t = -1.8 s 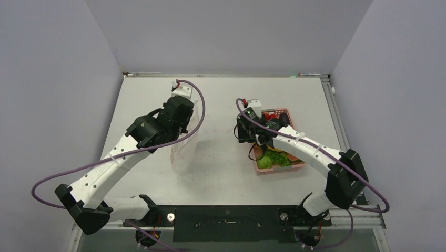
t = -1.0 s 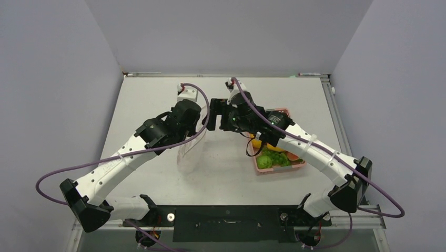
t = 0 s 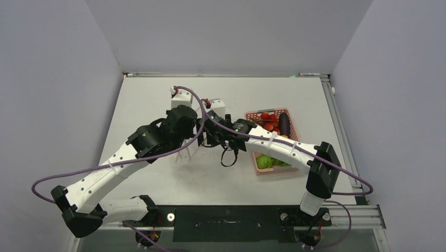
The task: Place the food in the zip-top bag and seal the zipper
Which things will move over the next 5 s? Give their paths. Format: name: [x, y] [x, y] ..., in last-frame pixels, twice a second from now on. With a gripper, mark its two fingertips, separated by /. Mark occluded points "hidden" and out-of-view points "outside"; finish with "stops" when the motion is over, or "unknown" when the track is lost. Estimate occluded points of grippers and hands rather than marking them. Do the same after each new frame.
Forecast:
clear zip-top bag: [189, 135] [190, 135] [190, 135] [192, 134] [194, 134] [194, 135] [194, 136] [195, 137] [196, 139] [195, 141] [196, 144]
robot's left gripper: [188, 124]/[188, 124] [176, 122]/[176, 122] [177, 123]/[177, 123] [184, 124]/[184, 124] [186, 125]/[186, 125] [187, 125]/[187, 125] [190, 126]/[190, 126] [195, 127]/[195, 127] [195, 131]/[195, 131] stops
robot's right gripper: [200, 139]/[217, 136] [217, 141]/[233, 138] [213, 141]/[230, 138] [201, 137]/[219, 134] [198, 126]/[217, 124] [214, 115]/[234, 115] [251, 119]/[273, 121] [271, 136]/[291, 139] [278, 139]/[297, 145] [272, 140]/[289, 145] [268, 138]/[286, 144]

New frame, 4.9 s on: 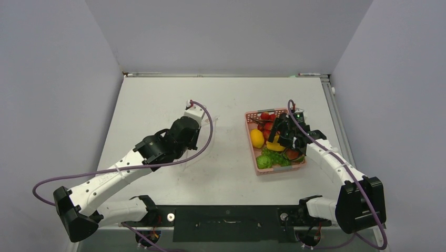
yellow bell pepper: [276, 144] [276, 144] [277, 144] [276, 144] [276, 145] [276, 145] [275, 138] [264, 130] [233, 132] [212, 141] [205, 143]
robot's right gripper: [269, 139]/[287, 144] [268, 139]/[286, 143] [274, 137]/[292, 143] [271, 136]/[288, 142] [270, 137]/[286, 143] [270, 138]/[284, 142] [271, 139]/[284, 142] [261, 120]/[275, 121] [226, 129]/[239, 126] [204, 139]/[217, 134] [198, 141]/[213, 136]

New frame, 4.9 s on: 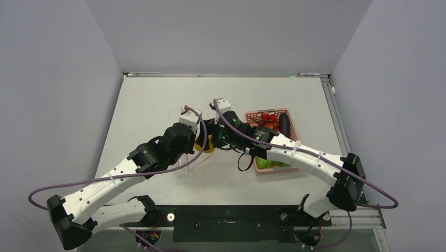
yellow bell pepper: [205, 143] [205, 143] [177, 158] stops
watermelon slice: hidden hidden hidden hidden hidden [295, 152] [295, 152] [296, 152] [296, 152] [295, 150] [289, 130]
robot's right gripper: [198, 141]/[212, 136] [197, 140]/[214, 135] [196, 139]/[216, 133] [211, 131]/[233, 127] [244, 125]/[266, 125] [267, 136]/[288, 138] [285, 147]/[304, 151] [292, 149]/[308, 155] [293, 152]/[299, 154] [293, 150]/[295, 151] [292, 133]/[294, 133]

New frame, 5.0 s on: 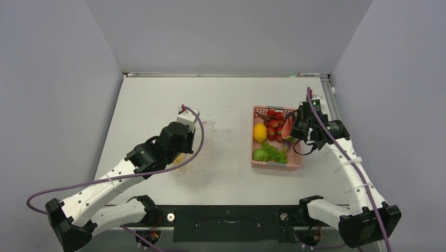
watermelon slice: [289, 128] [266, 126] [244, 134] [223, 143] [207, 148] [200, 141] [192, 139] [190, 141] [190, 147] stops
robot's right gripper: [292, 132]/[294, 133] [270, 129]/[272, 129] [249, 129]/[251, 129] [226, 143]/[227, 143] [218, 149]/[219, 149] [207, 141]/[209, 141] [195, 139]/[197, 140] [195, 135]/[196, 136] [191, 133]/[206, 137] [197, 131]/[210, 133] [225, 119]/[237, 122]

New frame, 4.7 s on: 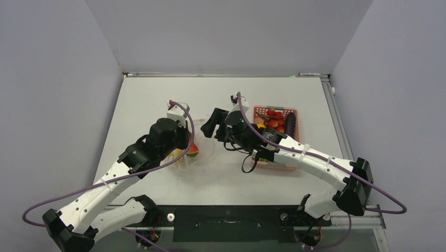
round green cabbage: [260, 155] [260, 155] [260, 155] [260, 155] [260, 155] [260, 155] [261, 152] [262, 149] [251, 144] [232, 137] [214, 134]
robot's right gripper: [203, 127]/[215, 130] [235, 120]/[247, 122] [252, 134]/[264, 135] [255, 146]/[267, 146] [255, 152]/[268, 152] [253, 154]/[267, 155] [254, 155]/[267, 155] [255, 153]/[268, 153] [251, 135]/[264, 136] [229, 134]/[242, 133] [207, 134]/[219, 131]

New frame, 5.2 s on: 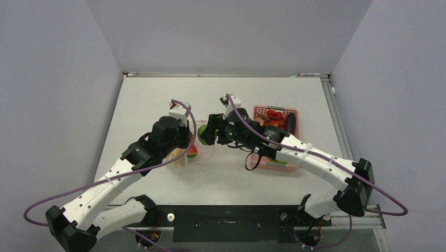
round green cabbage: [206, 134] [201, 142] [187, 156] stops
robot's right gripper: [202, 135]/[214, 133] [196, 141]/[207, 139] [192, 139]/[209, 137] [194, 139]/[211, 136] [215, 128]/[233, 126] [246, 124]/[264, 126] [256, 133]/[272, 134] [257, 134]/[272, 135] [257, 135]/[270, 135] stops

